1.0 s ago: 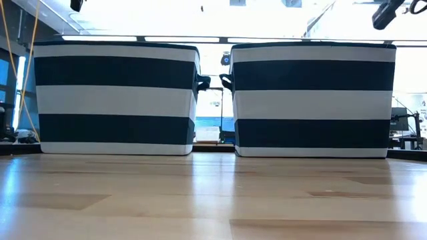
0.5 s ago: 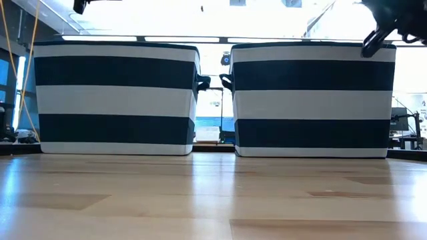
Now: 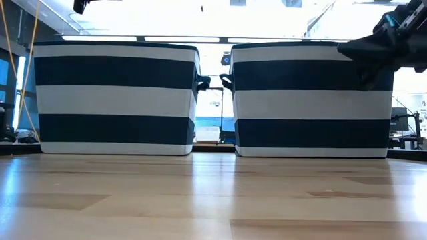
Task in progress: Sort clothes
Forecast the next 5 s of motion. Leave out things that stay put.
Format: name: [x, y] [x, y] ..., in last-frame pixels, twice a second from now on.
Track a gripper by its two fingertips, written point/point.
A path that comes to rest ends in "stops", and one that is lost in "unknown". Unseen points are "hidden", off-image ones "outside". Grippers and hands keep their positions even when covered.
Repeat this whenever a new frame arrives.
left gripper: outside [120, 3]/[115, 0] outside [131, 14]/[127, 1] [140, 24]/[135, 4] [131, 17]/[124, 5] [114, 0]/[101, 0] [101, 0]/[83, 0] [84, 0]/[64, 0] [77, 0]/[56, 0] [103, 42]/[86, 23]
right gripper: [337, 49]/[339, 45] [334, 59]/[336, 55] stops

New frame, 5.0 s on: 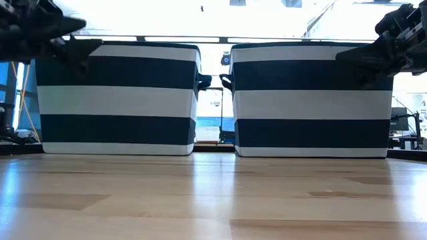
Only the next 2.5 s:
left gripper: [103, 42]/[86, 23] [103, 51]/[87, 42] [102, 50]/[90, 44] [101, 49]/[94, 45] stops

